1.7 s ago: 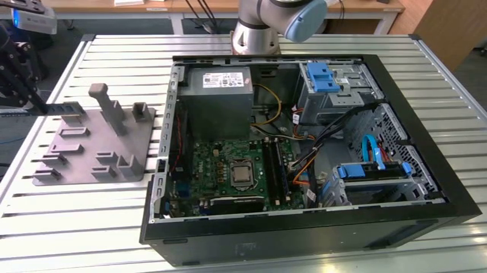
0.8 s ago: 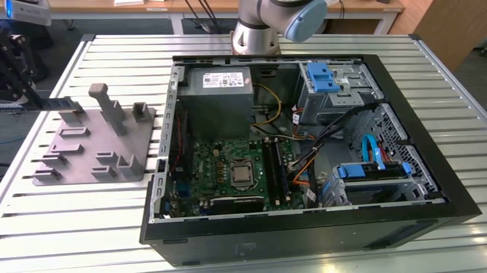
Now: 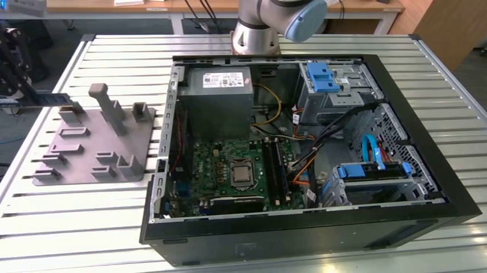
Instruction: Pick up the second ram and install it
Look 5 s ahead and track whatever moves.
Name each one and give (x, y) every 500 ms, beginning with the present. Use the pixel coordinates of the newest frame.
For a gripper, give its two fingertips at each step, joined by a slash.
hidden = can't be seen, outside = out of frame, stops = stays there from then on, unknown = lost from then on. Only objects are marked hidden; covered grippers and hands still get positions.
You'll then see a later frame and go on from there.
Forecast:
blue RAM stick: (29, 101) (26, 97) (22, 93) (19, 90) (16, 86) (14, 82) (12, 78) (9, 74) (7, 70) (4, 66) (2, 62)
gripper: (35, 104)/(34, 106) (33, 101)/(32, 102) (29, 97)/(28, 99) (27, 94)/(26, 96) (24, 91)/(23, 93) (21, 87)/(20, 89) (17, 83)/(16, 85) (13, 79)/(12, 81) (10, 75)/(9, 77) (7, 71)/(5, 73) (3, 67)/(2, 69)

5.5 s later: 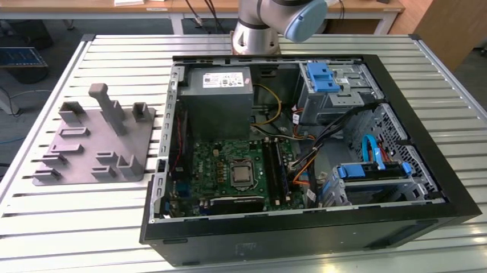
blue RAM stick: (0, 58) (0, 54) (0, 48) (0, 43) (0, 40) (0, 37) (0, 33) (0, 30) (2, 30) (10, 32) (26, 40)
gripper: outside outside outside outside outside outside outside outside (6, 38)/(4, 40) (24, 41)/(23, 43) (39, 47)/(38, 49)

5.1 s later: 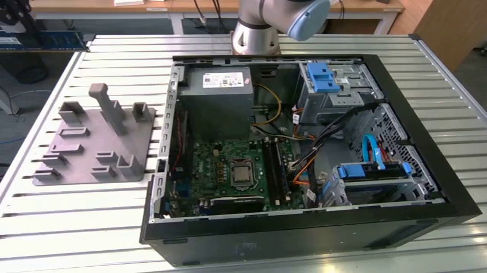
blue RAM stick: (30, 41) (39, 47) (49, 53) (58, 58) (68, 64) (78, 69) (86, 74) (95, 78) (104, 82) (114, 87) (124, 91)
gripper: (41, 49)/(40, 50) (51, 54)/(50, 56) (61, 60)/(60, 61) (70, 65)/(69, 67) (79, 70)/(78, 72) (88, 75)/(87, 77) (97, 79)/(96, 81) (106, 84)/(105, 86) (114, 88)/(113, 90) (122, 92)/(122, 94) (131, 96)/(130, 98)

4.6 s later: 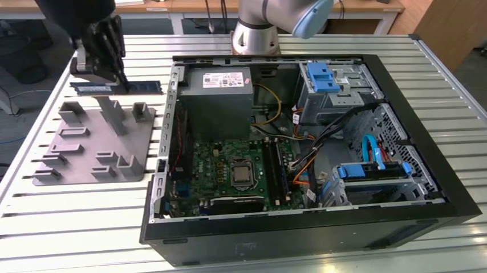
blue RAM stick: (116, 88) (126, 92) (137, 94) (147, 94) (160, 94) (172, 94) (181, 94) (186, 94) (191, 94) (194, 94) (199, 94)
gripper: (124, 93)/(123, 95) (132, 97)/(132, 98) (143, 99)/(143, 101) (153, 99)/(153, 101) (168, 99)/(167, 100) (179, 99)/(178, 100) (187, 99)/(187, 100) (193, 99)/(192, 100) (196, 99)/(196, 100) (199, 99)/(199, 100) (204, 99)/(204, 100)

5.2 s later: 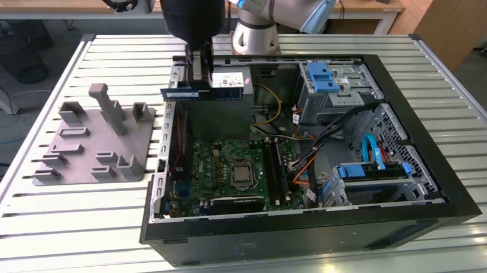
blue RAM stick: (202, 94) (210, 94) (219, 94) (228, 94) (235, 94) (241, 94) (246, 94) (251, 94) (256, 94) (259, 94) (262, 94)
gripper: (207, 99)/(207, 100) (214, 99)/(214, 100) (224, 99)/(224, 100) (232, 99)/(232, 100) (239, 99)/(239, 100) (244, 99)/(244, 100) (249, 99)/(249, 100) (254, 99)/(254, 100) (258, 99)/(259, 100) (262, 99)/(262, 100) (265, 99)/(265, 100)

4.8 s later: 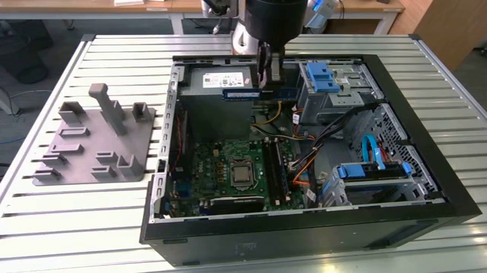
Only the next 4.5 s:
blue RAM stick: (261, 94) (264, 95) (267, 95) (268, 95) (269, 95) (268, 105) (268, 115) (268, 126) (267, 132) (267, 136)
gripper: (264, 99)/(264, 100) (267, 99)/(267, 101) (269, 99)/(269, 101) (270, 99)/(271, 101) (271, 99)/(271, 101) (271, 106)/(272, 107) (273, 122)/(273, 124) (273, 131)/(273, 133) (272, 135)/(273, 137) (272, 139)/(272, 141)

